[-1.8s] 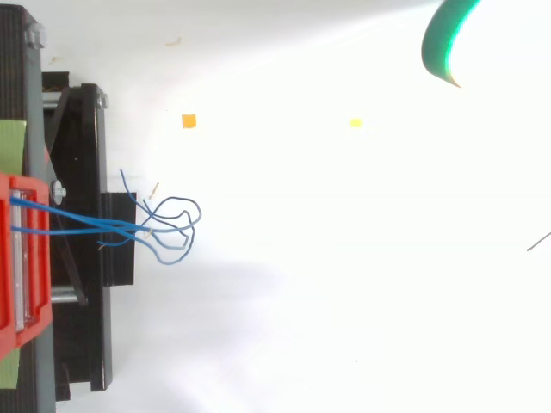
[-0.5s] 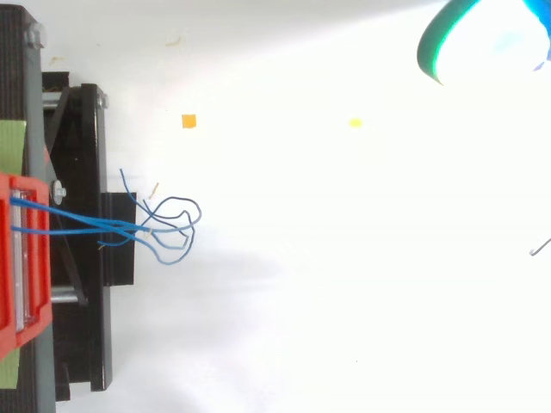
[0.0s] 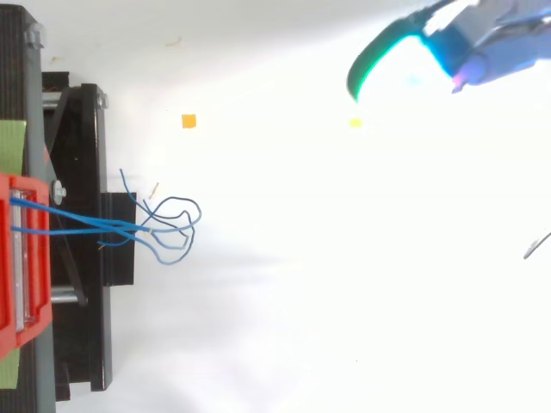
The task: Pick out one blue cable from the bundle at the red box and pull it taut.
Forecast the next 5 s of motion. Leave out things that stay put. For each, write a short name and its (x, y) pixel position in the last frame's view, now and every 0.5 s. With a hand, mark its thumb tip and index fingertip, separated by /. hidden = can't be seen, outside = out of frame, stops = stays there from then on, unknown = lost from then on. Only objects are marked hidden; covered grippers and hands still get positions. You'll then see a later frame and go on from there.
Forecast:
robot hand: (549, 215)/(379, 99) (469, 174)/(325, 99) (370, 139)/(271, 81) (300, 163)/(218, 107) (252, 220)/(172, 156) (227, 241)/(153, 175) (216, 251)/(151, 195) (190, 256)/(126, 206) (188, 266)/(124, 220) (189, 277)/(125, 235) (187, 285)/(126, 247)

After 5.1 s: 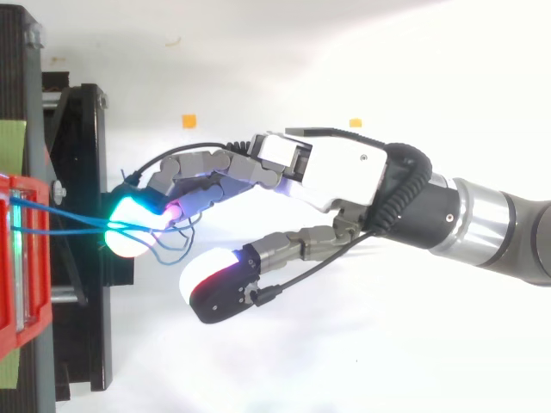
blue cable: (149, 229) (152, 230) (164, 237) (168, 238) (170, 244) (171, 246) (170, 246) (171, 241) (192, 238) (185, 238) (182, 234)
blue cable: (142, 241) (145, 245) (155, 262) (158, 261) (159, 262) (159, 264) (158, 265) (155, 268) (167, 279) (160, 281) (152, 285)
blue cable: (131, 229) (135, 233) (146, 241) (151, 242) (153, 248) (153, 248) (153, 247) (155, 241) (173, 240) (168, 240) (165, 238)
robot hand: (186, 286)/(127, 250) (181, 287)/(127, 256) (180, 292)/(144, 269) (179, 288)/(155, 274) (172, 274)/(161, 282) (169, 277)/(160, 285) (164, 276)/(156, 285) (148, 271)/(144, 281) (149, 278)/(142, 283) (154, 288)/(145, 284) (168, 304)/(151, 282)

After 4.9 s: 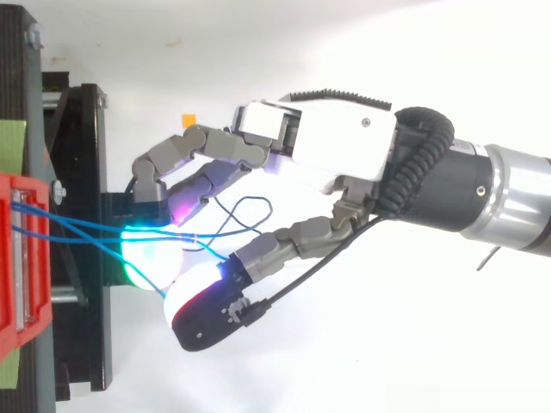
robot hand: (170, 310)/(152, 282) (161, 280)/(148, 280) (154, 261)/(145, 278) (153, 271)/(145, 277) (152, 281)/(145, 280) (150, 279)/(144, 284) (149, 286)/(145, 284) (146, 272)/(145, 281) (147, 265)/(145, 280) (147, 276)/(145, 279) (148, 276)/(146, 278)

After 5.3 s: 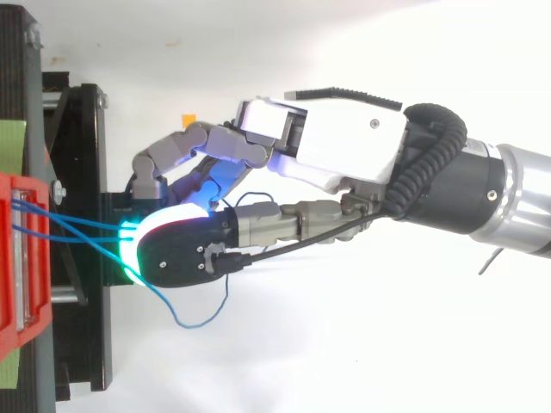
blue cable: (164, 240) (161, 245) (161, 245) (162, 244) (160, 246) (158, 253) (157, 262) (156, 262) (150, 271) (143, 284) (141, 283)
robot hand: (140, 251)/(146, 278) (140, 262)/(146, 277) (147, 280)/(146, 277) (151, 285)/(146, 277) (142, 261)/(145, 277) (145, 278)/(144, 278) (159, 305)/(144, 280) (147, 281)/(143, 280) (149, 285)/(143, 281) (158, 301)/(144, 281) (152, 287)/(144, 281)

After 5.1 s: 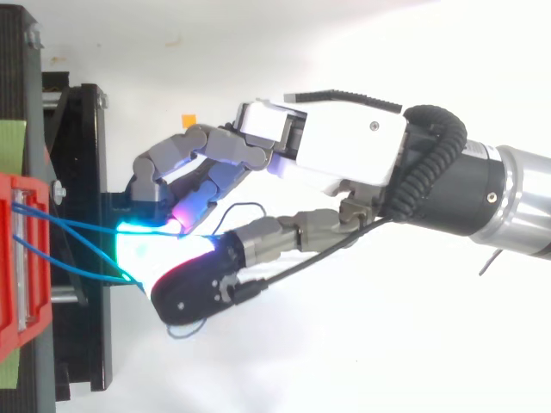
blue cable: (180, 235) (193, 236) (214, 234) (214, 226) (209, 217) (196, 205) (183, 193) (181, 185) (181, 183) (183, 188) (185, 200)
blue cable: (139, 286) (152, 292) (153, 287) (148, 275) (143, 261) (142, 249) (144, 235) (146, 224) (149, 224) stops
blue cable: (140, 283) (146, 286) (134, 287) (127, 284) (122, 280) (121, 277) stops
robot hand: (151, 284)/(144, 281) (158, 282)/(157, 284) (183, 305)/(179, 283) (186, 294)/(183, 275) (183, 276)/(184, 266) (186, 257)/(189, 252) (190, 235)/(194, 235) (190, 212)/(194, 221) (189, 201)/(195, 214) (189, 201)/(195, 209) (185, 207)/(195, 211)

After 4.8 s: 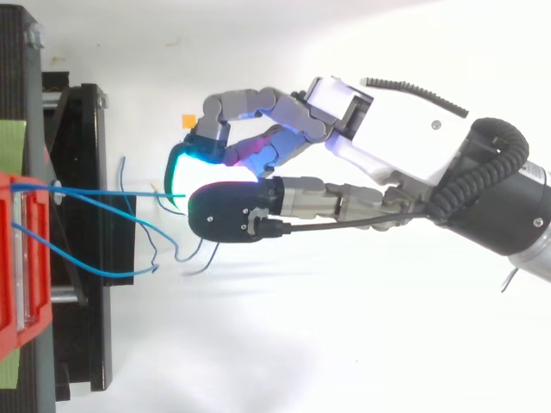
blue cable: (183, 196) (187, 206) (190, 219) (191, 231) (193, 233) (196, 235) (197, 252) (202, 251) (220, 287) (234, 288) (236, 285)
blue cable: (151, 226) (147, 233) (148, 247) (149, 256) (148, 256) (147, 256) (147, 273) (147, 264) (146, 285) (140, 296) (141, 295)
blue cable: (119, 274) (119, 274) (119, 274) (120, 274) (120, 274) (120, 274) (120, 273) (118, 279) (118, 318) (117, 328) (117, 329)
robot hand: (188, 205)/(195, 210) (184, 213)/(195, 218) (185, 229)/(195, 236) (188, 243)/(196, 250) (188, 248)/(198, 251) (188, 251)/(199, 252) (189, 268)/(200, 270) (198, 265)/(213, 271) (226, 300)/(242, 304) (241, 300)/(257, 304) (246, 296)/(263, 300)

